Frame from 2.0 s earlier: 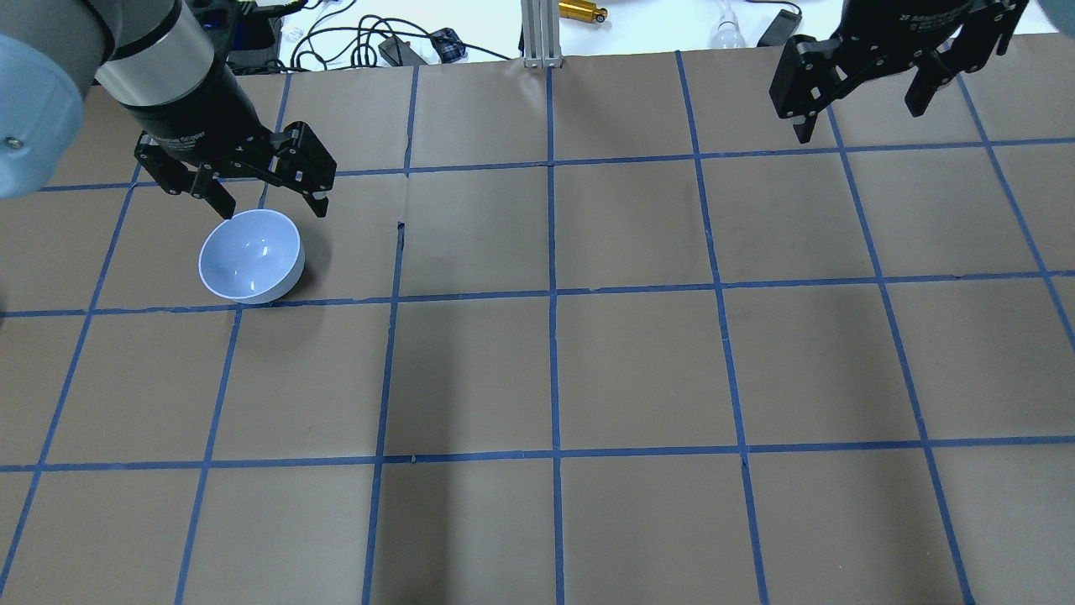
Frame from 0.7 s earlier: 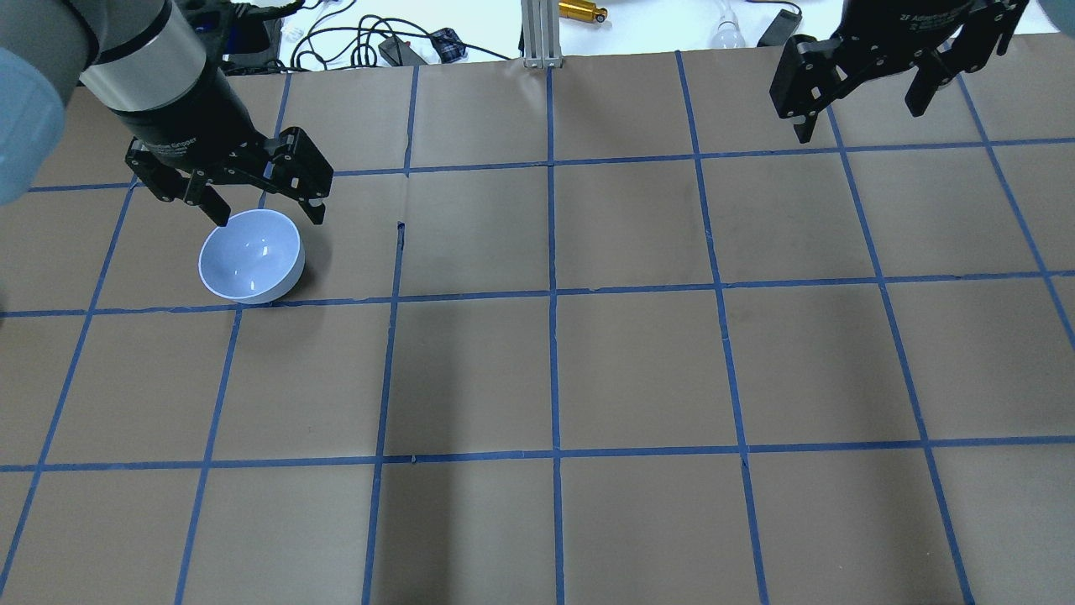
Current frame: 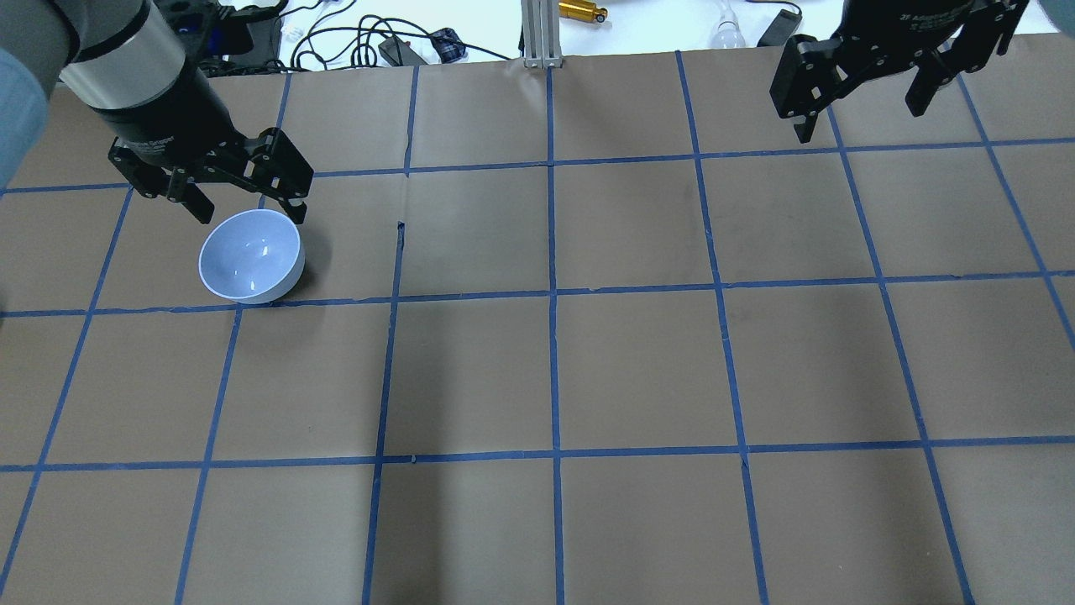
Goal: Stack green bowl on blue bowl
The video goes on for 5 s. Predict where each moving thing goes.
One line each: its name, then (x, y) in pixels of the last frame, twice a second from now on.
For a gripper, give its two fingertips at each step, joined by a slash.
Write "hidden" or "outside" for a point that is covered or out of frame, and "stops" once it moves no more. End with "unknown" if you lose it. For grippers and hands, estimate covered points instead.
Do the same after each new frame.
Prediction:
robot's left gripper: (213, 219)/(297, 219) (154, 204)/(233, 213) (62, 205)/(131, 226) outside/(45, 260) outside outside outside outside outside outside outside

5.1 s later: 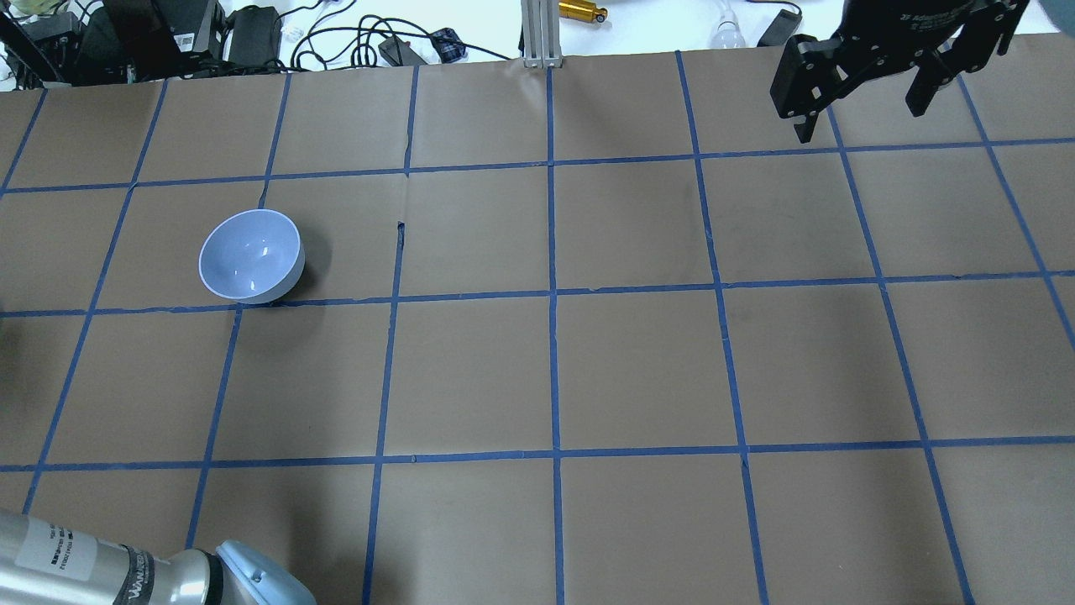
green bowl: hidden hidden hidden hidden hidden hidden hidden hidden (24, 225) (82, 200) (140, 176)
robot's left gripper: outside outside outside outside outside outside outside outside outside (57, 206)/(57, 209) (165, 218)/(166, 221)

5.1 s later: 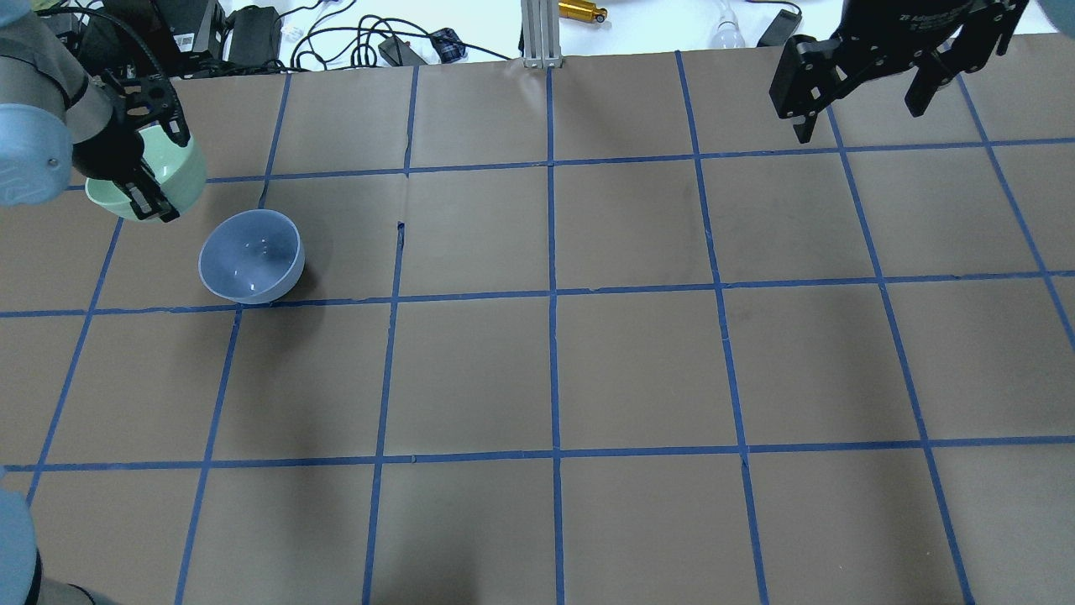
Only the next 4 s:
green bowl: (146, 173) (178, 200) (210, 227) (226, 239) (236, 246) (244, 252) stops
robot's left gripper: (172, 221)/(173, 224) (217, 258)/(218, 261) (247, 275)/(249, 277) (244, 281)/(247, 285) (242, 262)/(268, 290) (235, 249)/(290, 268) (230, 220)/(304, 225) (250, 220)/(335, 220) (250, 225)/(336, 226)

